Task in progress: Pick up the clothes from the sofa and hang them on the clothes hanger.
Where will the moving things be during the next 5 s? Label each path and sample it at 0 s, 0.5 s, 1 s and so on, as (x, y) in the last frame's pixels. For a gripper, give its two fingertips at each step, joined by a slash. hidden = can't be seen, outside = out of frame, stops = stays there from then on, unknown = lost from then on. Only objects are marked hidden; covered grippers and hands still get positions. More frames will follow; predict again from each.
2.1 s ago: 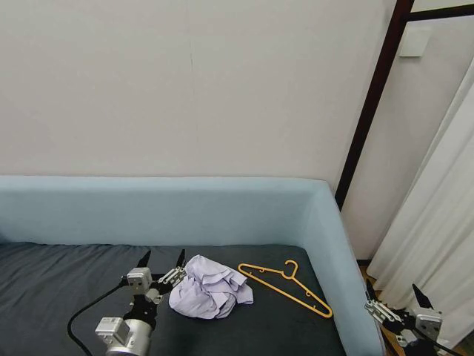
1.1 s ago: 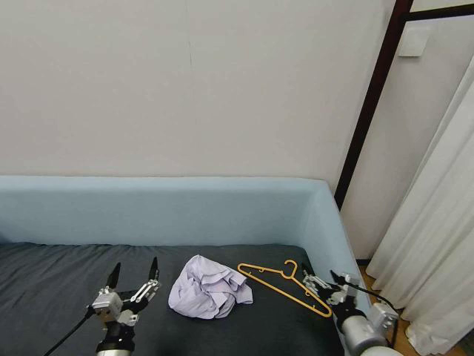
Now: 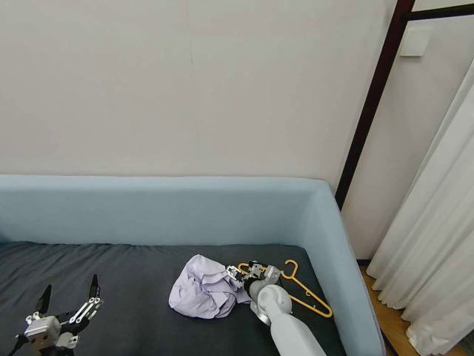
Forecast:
lavender shirt: (208, 288) (208, 288) (211, 287) (215, 285) (235, 275) (261, 259) (251, 226) (241, 212) (238, 237) (236, 264) (237, 283)
robot's left gripper: (51, 288)/(93, 277) (49, 288)/(91, 277) (45, 290)/(88, 278) (46, 287)/(88, 275) (52, 279)/(92, 268) (53, 275)/(92, 264) (50, 271)/(89, 260) (47, 270)/(86, 259) (62, 268)/(98, 258) (45, 285)/(83, 273) (44, 290)/(83, 278)
robot's right gripper: (244, 278)/(228, 266) (247, 280)/(236, 274) (234, 278)/(233, 277) (234, 266)/(234, 266) (245, 201)/(245, 201) (243, 134)/(242, 134) (235, 90)/(235, 89) (257, 29)/(257, 29) (287, 233)/(287, 233) (299, 252)/(292, 252) (275, 250)/(255, 256)

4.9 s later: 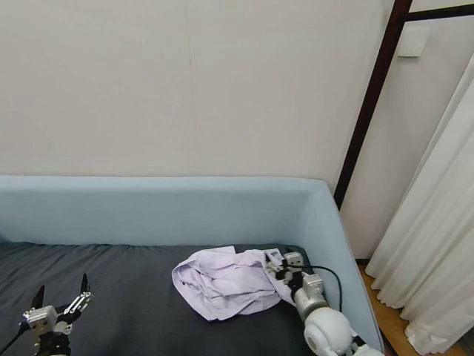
lavender shirt: (237, 283) (239, 283) (239, 283) (239, 283) (239, 283) (239, 283) (239, 283) (242, 290) (245, 297) (262, 306) (263, 309)
robot's left gripper: (44, 288)/(83, 276) (31, 302)/(73, 288) (25, 303)/(69, 289) (31, 302)/(73, 288) (41, 301)/(82, 288) (44, 302)/(84, 289) (44, 301)/(84, 288) (44, 300)/(84, 287) (56, 297)/(93, 285) (79, 289)/(112, 279) (76, 288)/(109, 278)
robot's right gripper: (288, 249)/(269, 252) (227, 253)/(208, 265) (238, 265)/(221, 277) (217, 258)/(200, 270) (220, 266)/(202, 281) (228, 280)/(215, 294) (225, 283)/(220, 288) (216, 263)/(216, 263) (226, 241)/(226, 241) (279, 283)/(279, 283) (292, 337)/(283, 339)

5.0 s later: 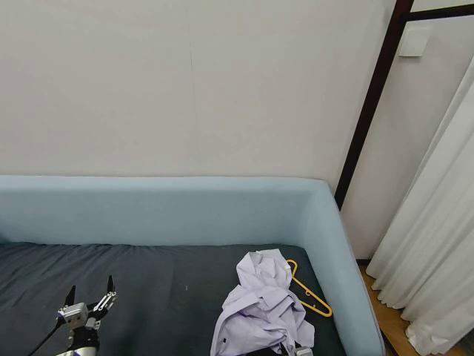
lavender shirt: (263, 309) (263, 309) (263, 309) (262, 307) (261, 300) (261, 272) (261, 250) stops
robot's left gripper: (76, 288)/(109, 278) (76, 287)/(110, 277) (70, 290)/(104, 279) (75, 290)/(109, 279) (84, 284)/(116, 274) (134, 265)/(162, 266) (205, 280)/(230, 295) (226, 278)/(247, 296) (239, 283)/(254, 297) (247, 290)/(250, 293) (238, 287)/(238, 287)
robot's right gripper: (292, 337)/(283, 339) (286, 308)/(263, 319) (268, 300)/(251, 311) (258, 300)/(255, 303) (259, 248)/(259, 248) (262, 181)/(262, 181) (262, 181)/(262, 181) (266, 179)/(266, 179) (268, 178)/(268, 179) (269, 179)/(269, 179) (275, 178)/(274, 178)

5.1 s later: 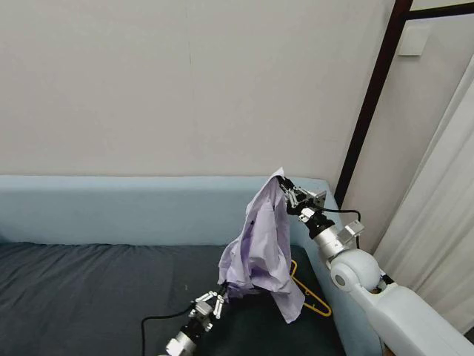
lavender shirt: (264, 248) (230, 240) (198, 233) (203, 287) (206, 296) (200, 300) stops
orange plastic hanger: (286, 286) (286, 286) (286, 286) (286, 286) (286, 286) (286, 286) (286, 286) (286, 286) (286, 286) (290, 260) (255, 249)
robot's left gripper: (229, 281)/(229, 281) (164, 200)/(164, 200) (96, 109)/(96, 109) (151, 213)/(151, 214) (148, 216)/(148, 216) (146, 217)/(146, 217) (138, 213)/(138, 213) (136, 211)/(136, 211) (138, 211)/(139, 211) (142, 210)/(142, 210) (134, 210)/(134, 210)
robot's right gripper: (279, 176)/(279, 176) (298, 156)/(298, 156) (305, 131)/(305, 131) (266, 227)/(266, 227) (278, 256)/(273, 257) (305, 271)/(292, 279) (308, 276)/(290, 283) (307, 285)/(296, 289) (303, 290)/(302, 291) (311, 262)/(310, 262) (291, 253)/(290, 254)

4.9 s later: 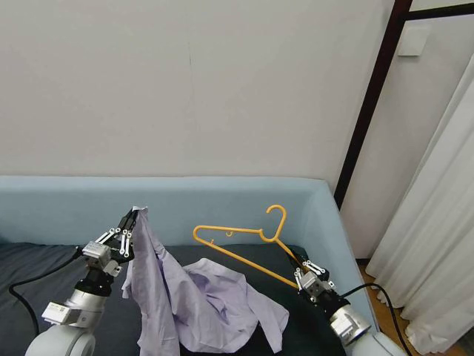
lavender shirt: (197, 299) (198, 300) (205, 308) (200, 304) (199, 304) (200, 306) (197, 304) (192, 303) (193, 302) (194, 299) (192, 293)
orange plastic hanger: (258, 249) (243, 251) (221, 249) (232, 249) (234, 260) (217, 260) (218, 257) (222, 270) (219, 272) (220, 260) (219, 249)
robot's left gripper: (134, 210)/(134, 210) (140, 212)/(141, 212) (164, 233)/(164, 233) (148, 224)/(148, 224) (143, 217)/(144, 217) (164, 234)/(164, 234) (152, 227)/(152, 227) (135, 217)/(135, 217) (137, 217)/(137, 217) (171, 239)/(171, 239) (190, 253)/(190, 253)
robot's right gripper: (291, 252)/(290, 253) (277, 255)/(276, 256) (254, 254)/(253, 256) (263, 254)/(262, 255) (269, 259)/(268, 261) (247, 258)/(246, 259) (254, 256)/(253, 257) (253, 272)/(252, 273) (257, 277)/(256, 278) (245, 262)/(244, 263) (245, 253)/(243, 254)

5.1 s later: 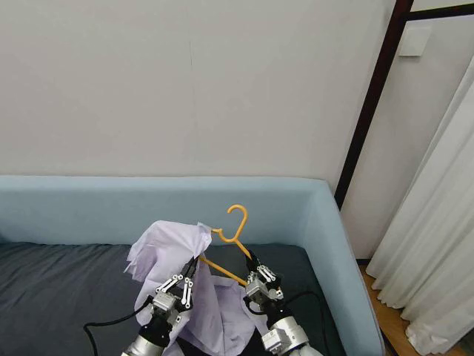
lavender shirt: (191, 291) (193, 277) (212, 267) (207, 271) (206, 282) (193, 289) (193, 289) (193, 289) (193, 286) (192, 282) (190, 283)
orange plastic hanger: (218, 247) (217, 240) (231, 223) (233, 222) (225, 232) (209, 241) (209, 240) (209, 237) (208, 231) (204, 217) (201, 219)
robot's left gripper: (192, 255)/(192, 255) (216, 280)/(216, 280) (204, 274)/(205, 274) (162, 253)/(177, 263) (154, 203)/(173, 233) (166, 215)/(167, 247) (172, 227)/(170, 249) (175, 239)/(174, 245) (175, 236)/(175, 238) (169, 228)/(169, 229) (166, 231)/(166, 231)
robot's right gripper: (248, 253)/(246, 254) (247, 249)/(245, 250) (263, 230)/(261, 231) (273, 220)/(271, 221) (259, 232)/(258, 233) (239, 239)/(238, 240) (239, 238)/(238, 239) (239, 235)/(238, 236) (241, 234)/(232, 240) (236, 266)/(218, 272) (236, 270)/(221, 271)

